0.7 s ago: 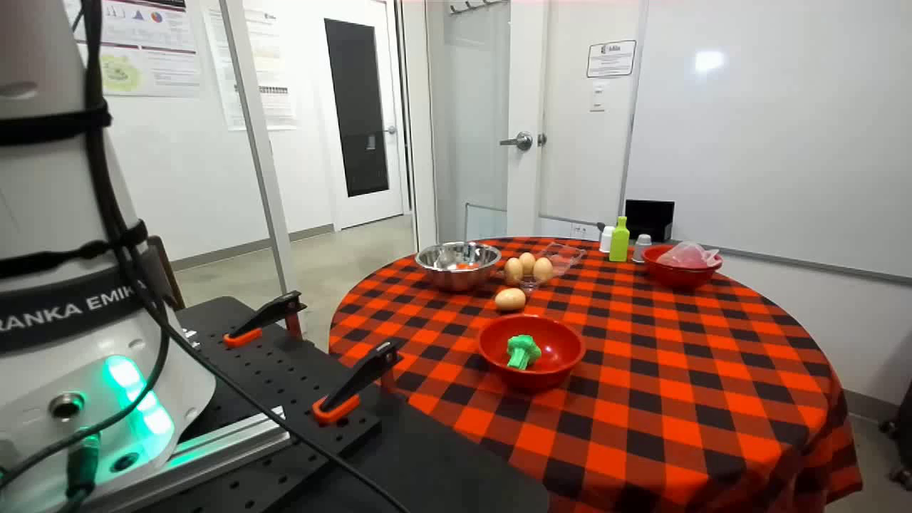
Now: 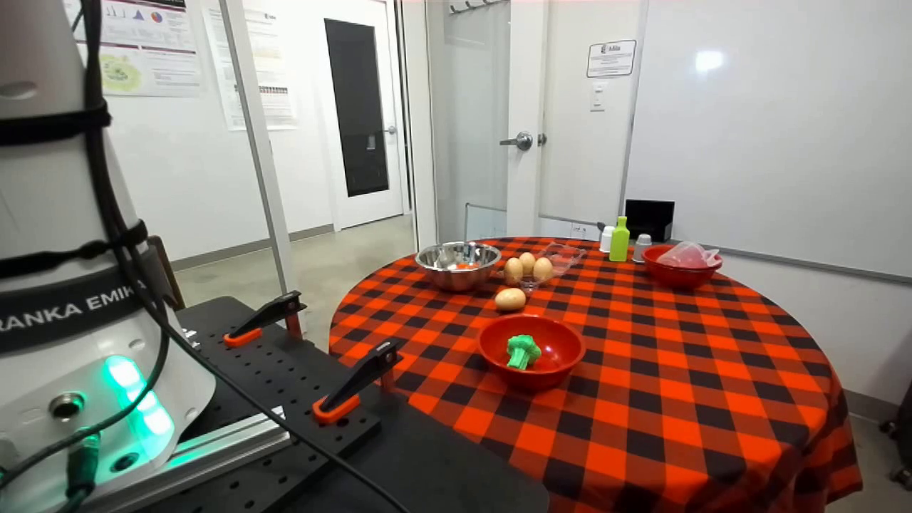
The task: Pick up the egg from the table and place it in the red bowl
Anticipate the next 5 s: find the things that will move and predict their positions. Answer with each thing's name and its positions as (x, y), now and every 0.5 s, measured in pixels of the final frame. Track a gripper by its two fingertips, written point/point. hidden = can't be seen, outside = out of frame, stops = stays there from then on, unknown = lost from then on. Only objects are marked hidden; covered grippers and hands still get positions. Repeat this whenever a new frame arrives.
gripper: outside outside (515, 75)/(454, 79) (512, 141)/(471, 135) (510, 187)/(479, 181) (515, 219)/(495, 213) (523, 243)/(507, 236) (518, 263)/(502, 256) (515, 287)/(500, 279) (520, 293)/(504, 285) (521, 300)/(506, 292)

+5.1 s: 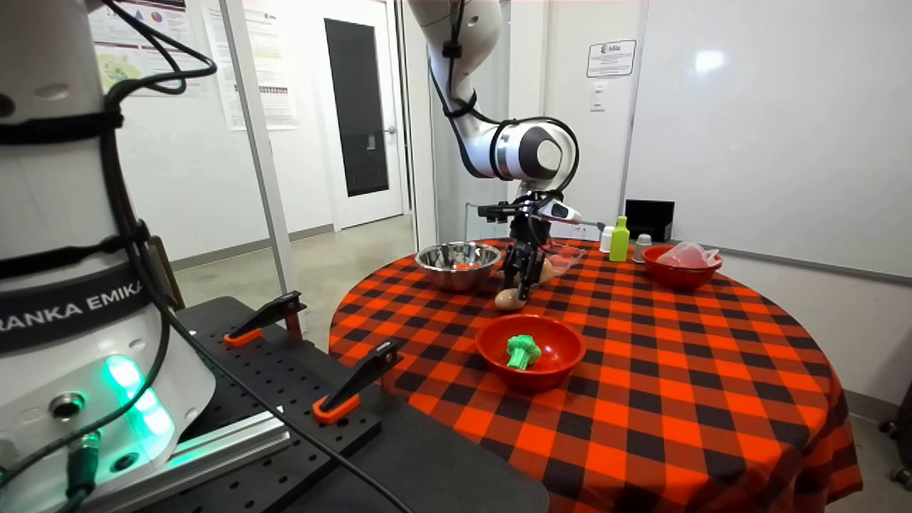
brown egg: (510, 299) (512, 299) (518, 292) (533, 268) (539, 257) (527, 289) (514, 314) (518, 331) (526, 347) (534, 364) (534, 365)
gripper: (521, 302)/(507, 294) (517, 306)/(509, 301) (521, 303)/(514, 298) (539, 273)/(532, 268) (546, 265)/(540, 260) (534, 301)/(531, 294) (519, 326)/(515, 319) (524, 341)/(517, 336) (543, 353)/(534, 349) (559, 358)/(543, 351) (569, 348)/(549, 341)

